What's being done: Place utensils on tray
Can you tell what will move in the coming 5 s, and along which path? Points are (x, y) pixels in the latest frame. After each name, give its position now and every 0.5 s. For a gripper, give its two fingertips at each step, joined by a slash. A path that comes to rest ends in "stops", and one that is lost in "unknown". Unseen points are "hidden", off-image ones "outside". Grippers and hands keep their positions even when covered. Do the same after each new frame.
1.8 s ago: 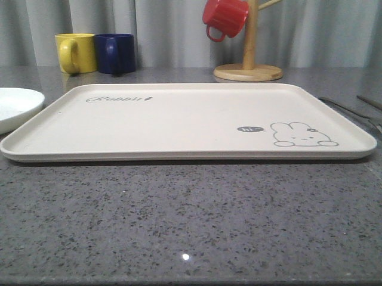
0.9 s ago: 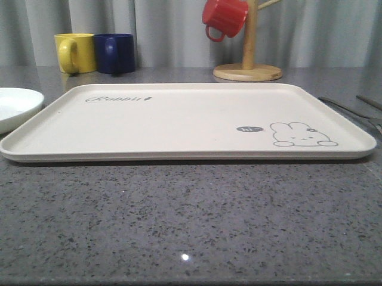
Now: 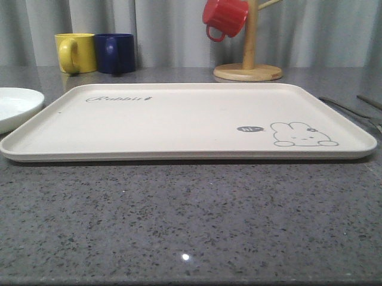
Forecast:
white plate: (18, 109) (18, 109) (18, 109) (18, 109) (17, 88) (35, 46) (93, 61) (138, 111) (139, 115) stops
left gripper: outside outside outside outside outside outside (36, 52)/(32, 56) (86, 90)/(76, 95) (83, 41)/(59, 51) outside outside

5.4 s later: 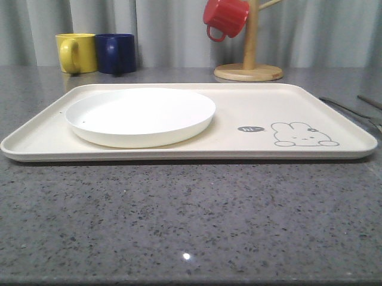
metal fork: (358, 114) (358, 114) (358, 114) (358, 114) (358, 114) (358, 114) (350, 103) (336, 86) (316, 78) (269, 106) (241, 123)
right gripper: outside outside outside outside (374, 83)/(381, 83) (356, 102)/(380, 101) (335, 104)/(364, 104) (322, 86)/(339, 86) (302, 78)/(311, 78) (257, 105)/(267, 105) (226, 121)/(244, 120)

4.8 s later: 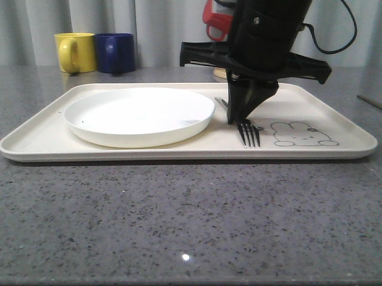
metal chopsticks: (371, 102) (371, 102) (371, 102) (371, 102) (371, 102) (359, 99) (328, 90) (298, 80) (276, 114) (269, 122) (269, 122)
right gripper: (231, 122)/(240, 121) (232, 109)/(261, 108) (305, 63)/(328, 64) (381, 57)/(381, 58) outside outside outside (285, 78)/(297, 79) (269, 114)/(280, 115) (262, 120)/(284, 122) (300, 67)/(329, 69)

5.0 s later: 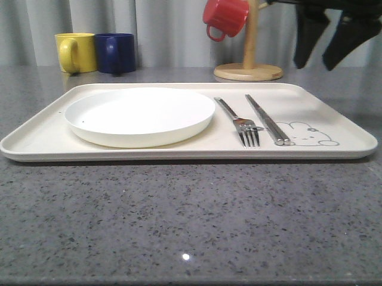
metal spoon: hidden hidden hidden hidden hidden hidden (332, 92) (324, 121) (317, 126) stops
right gripper: (300, 67)/(329, 69) outside outside outside outside outside (314, 86)/(324, 87) (308, 116)/(319, 115) (306, 115)/(327, 115) (329, 75)/(362, 76) outside

